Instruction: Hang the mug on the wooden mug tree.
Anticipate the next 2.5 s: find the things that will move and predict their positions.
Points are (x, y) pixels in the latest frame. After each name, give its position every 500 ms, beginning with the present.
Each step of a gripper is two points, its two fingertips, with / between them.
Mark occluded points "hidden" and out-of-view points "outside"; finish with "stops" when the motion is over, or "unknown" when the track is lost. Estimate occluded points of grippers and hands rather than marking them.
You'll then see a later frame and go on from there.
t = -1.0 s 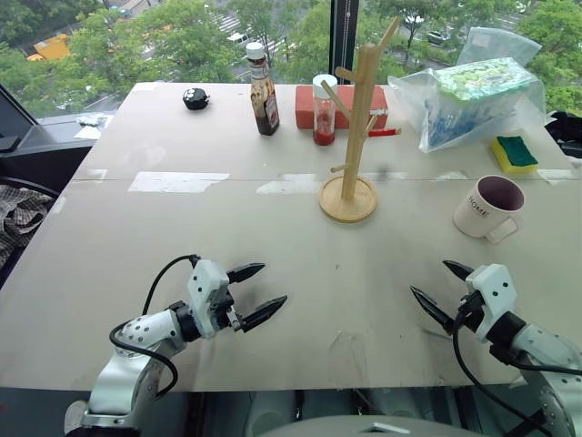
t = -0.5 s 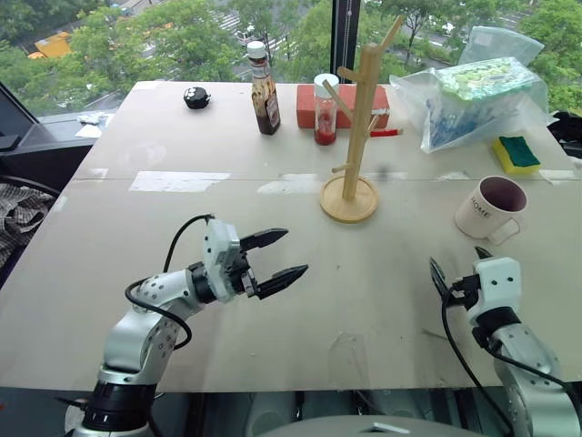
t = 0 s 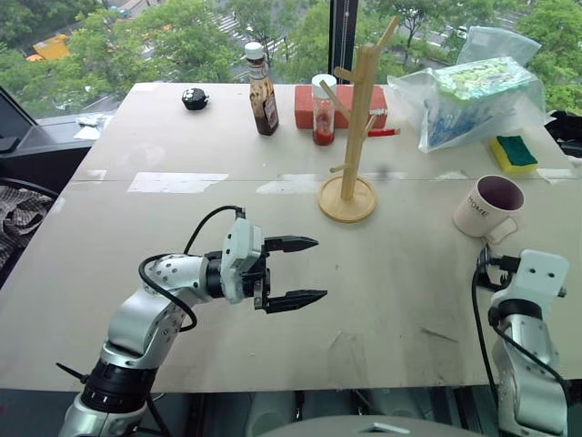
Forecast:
pale pink mug: (489, 208) (489, 211) (468, 197) (431, 177) (398, 173) (366, 168)
left gripper: (318, 243)/(327, 292) (315, 242)/(325, 291) (299, 236)/(314, 279) (277, 228)/(296, 268) (260, 224)/(281, 265) (242, 220)/(266, 261)
right gripper: (486, 244)/(530, 253) (500, 233)/(524, 232) (485, 207)/(497, 203) (450, 177)/(459, 167) (417, 167)/(423, 150) (384, 157)/(388, 133)

